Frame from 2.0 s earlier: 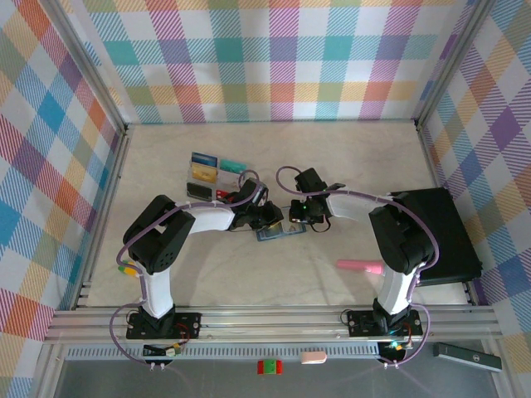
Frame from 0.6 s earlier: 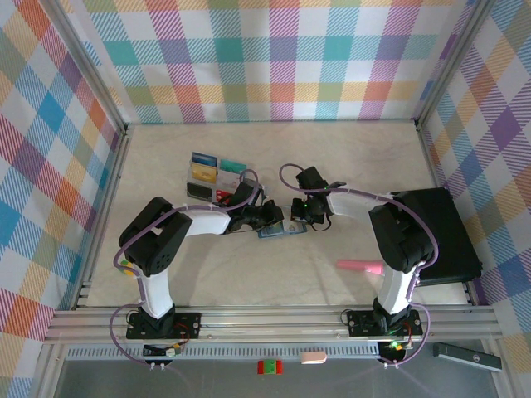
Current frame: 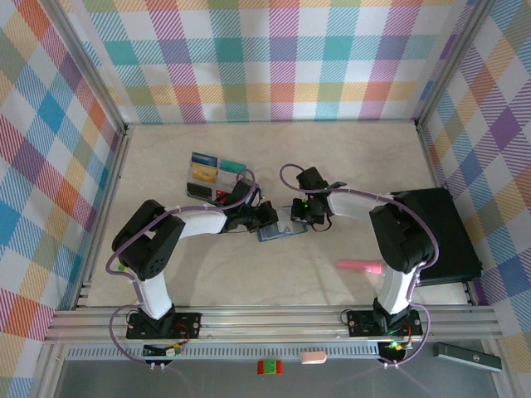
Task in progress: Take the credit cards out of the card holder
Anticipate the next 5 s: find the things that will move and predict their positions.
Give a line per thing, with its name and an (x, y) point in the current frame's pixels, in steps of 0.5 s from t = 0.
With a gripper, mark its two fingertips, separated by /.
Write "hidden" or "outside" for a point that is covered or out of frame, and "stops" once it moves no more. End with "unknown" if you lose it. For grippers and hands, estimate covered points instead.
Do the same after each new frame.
white credit card: (285, 220) (267, 216) (265, 198) (264, 179) (263, 172) (263, 173) (266, 175) (248, 174) (234, 174) stops
robot's left gripper: (277, 219)/(277, 219) (261, 213)/(261, 213) (254, 200)/(255, 200) (254, 174)/(254, 174) (257, 172)/(257, 171) (254, 173)/(254, 173) (216, 190)/(231, 175) (178, 209)/(202, 191) (170, 217)/(195, 200) stops
robot's right gripper: (295, 219)/(299, 219) (289, 214)/(296, 216) (281, 198)/(291, 203) (273, 180)/(279, 189) (272, 174)/(274, 180) (273, 176)/(273, 176) (281, 182)/(281, 182) (259, 176)/(259, 176) (243, 170)/(243, 170) (238, 171)/(238, 171) (238, 176)/(239, 174)

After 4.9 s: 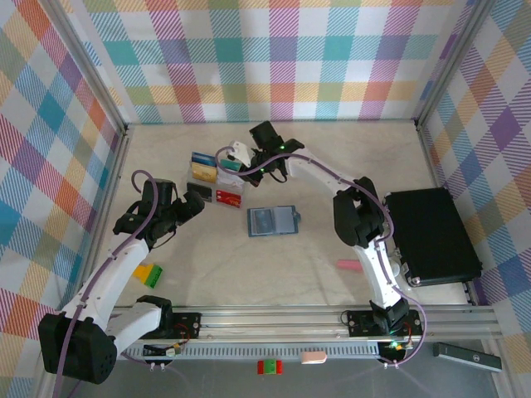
robot's left gripper: (170, 219)/(195, 202) (171, 219)/(196, 202) (185, 218)/(208, 201) (198, 215)/(219, 198) (201, 213)/(222, 196) (203, 215)/(224, 198) (206, 220)/(225, 204) (221, 221)/(236, 211) (247, 223)/(252, 220) (259, 221)/(261, 220) (257, 225)/(260, 223)
robot's right gripper: (239, 175)/(239, 175) (238, 176)/(241, 171) (263, 195)/(275, 190) (267, 214)/(281, 212) (265, 220)/(278, 218) (269, 223)/(281, 220) (270, 222)/(282, 220) (271, 222)/(281, 220) stops

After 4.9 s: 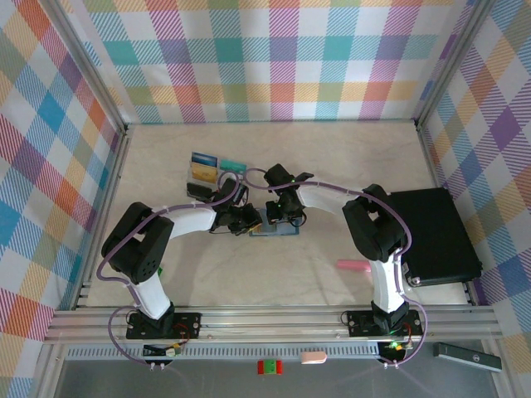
robot's left gripper: (257, 225)/(260, 223) (257, 224)/(261, 222) (258, 224)/(262, 221) (259, 224)/(264, 222) (262, 225)/(265, 223) (262, 224)/(262, 224) (259, 223)/(260, 223) (269, 220)/(276, 216) (277, 225)/(287, 219) (262, 215)/(272, 209) (267, 222)/(274, 217)
robot's right gripper: (274, 221)/(280, 220) (275, 221)/(281, 220) (277, 221)/(283, 220) (277, 221)/(283, 221) (276, 222)/(283, 221) (277, 220)/(284, 220) (281, 206)/(290, 206) (292, 198)/(301, 198) (298, 196)/(306, 197) (291, 199)/(297, 200) (284, 206)/(291, 207)

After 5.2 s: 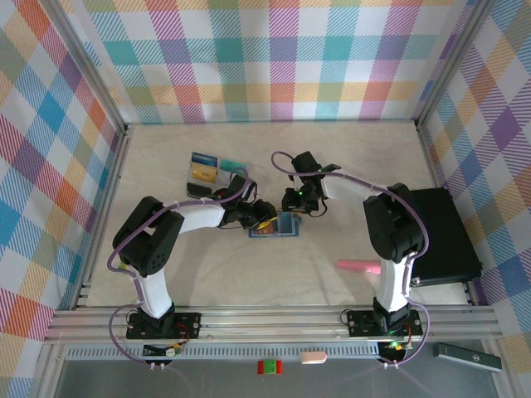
blue credit card: (285, 222) (285, 222) (285, 222) (283, 222) (281, 223) (279, 223) (278, 223) (278, 222) (270, 221) (256, 207) (253, 183)
robot's left gripper: (269, 222)/(276, 217) (272, 222)/(277, 218) (272, 222)/(275, 220) (275, 223)/(277, 221) (274, 221)/(275, 221) (269, 223)/(269, 223) (268, 223)/(269, 222) (269, 222)/(272, 220) (267, 219)/(267, 218) (247, 205)/(247, 205) (249, 181)/(249, 181)
robot's right gripper: (286, 210)/(292, 211) (286, 215)/(292, 215) (286, 216)/(292, 216) (286, 216)/(291, 216) (286, 215)/(292, 216) (282, 210)/(287, 210) (280, 215)/(285, 216) (279, 215)/(283, 216) (279, 214)/(284, 215) (271, 193)/(282, 195) (263, 189)/(273, 196)

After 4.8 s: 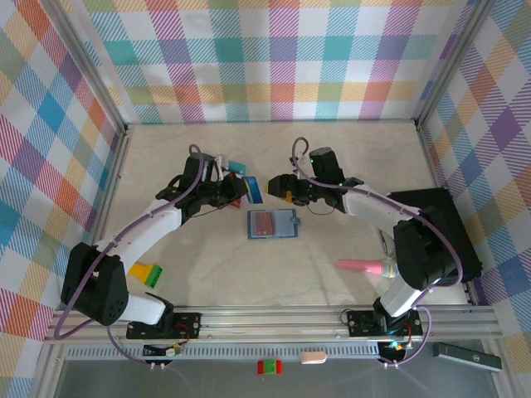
blue credit card: (252, 190) (253, 172) (254, 172) (256, 177) (240, 170) (221, 159) (209, 155) (205, 153) (203, 157) stops
robot's left gripper: (247, 188)/(247, 188) (249, 172)/(249, 172) (249, 171)/(249, 171) (237, 182)/(242, 175) (181, 199)/(198, 181) (166, 204)/(185, 182) (168, 203)/(185, 181) stops
robot's right gripper: (266, 191)/(277, 196) (262, 183)/(267, 189) (263, 179)/(265, 182) (266, 183)/(266, 183) (256, 176)/(256, 176) (229, 164)/(229, 164) (221, 161)/(221, 161) (216, 157)/(216, 157) (216, 160)/(216, 159) (216, 162)/(218, 159) (227, 160)/(235, 154)

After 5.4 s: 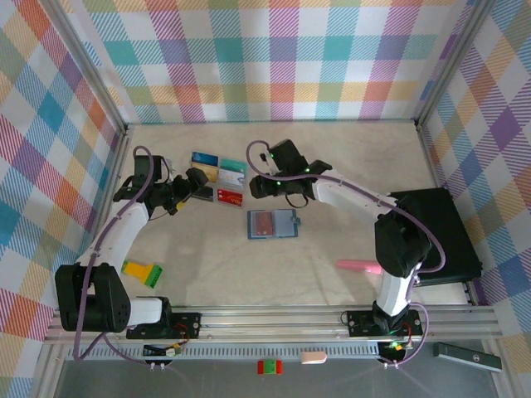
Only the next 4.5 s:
robot's left gripper: (186, 199)/(205, 181) (188, 203)/(207, 185) (194, 208)/(213, 190) (221, 218)/(235, 207) (250, 223)/(256, 219) (256, 227)/(261, 224) (258, 227)/(264, 224) (258, 226)/(263, 224) (262, 225)/(263, 224) (265, 221)/(271, 217)
robot's right gripper: (254, 189)/(271, 185) (261, 218)/(276, 216) (264, 222)/(278, 220) (270, 222)/(279, 221) (273, 221)/(279, 221) (273, 221)/(279, 221) (273, 221)/(279, 221) (273, 221)/(279, 221) (274, 218)/(281, 218) (290, 198)/(305, 201)

